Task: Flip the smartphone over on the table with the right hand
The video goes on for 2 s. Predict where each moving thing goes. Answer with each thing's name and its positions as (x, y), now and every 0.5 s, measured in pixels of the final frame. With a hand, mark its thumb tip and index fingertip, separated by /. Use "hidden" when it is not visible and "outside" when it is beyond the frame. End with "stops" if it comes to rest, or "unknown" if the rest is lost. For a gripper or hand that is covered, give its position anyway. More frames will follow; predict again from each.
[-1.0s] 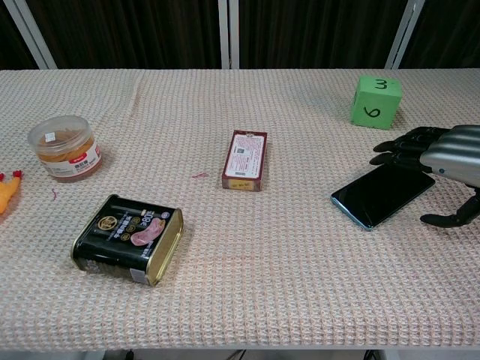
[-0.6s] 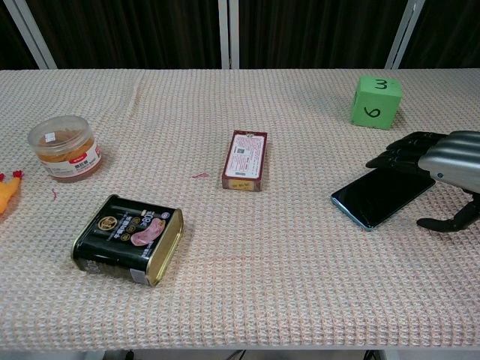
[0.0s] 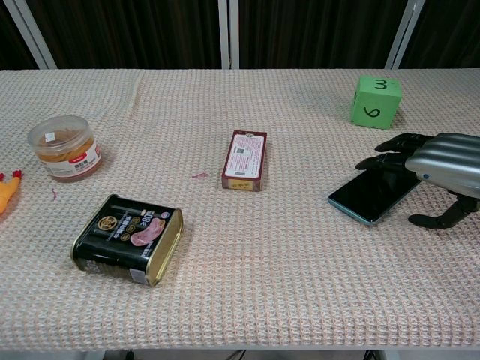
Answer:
teal smartphone: (378, 188) (374, 184) (386, 178) (392, 173) (388, 174)
right robot hand: (409, 219)/(355, 167) (391, 201)/(352, 175) (387, 185)/(363, 163) (389, 173)/(351, 137) (391, 147)/(349, 95)

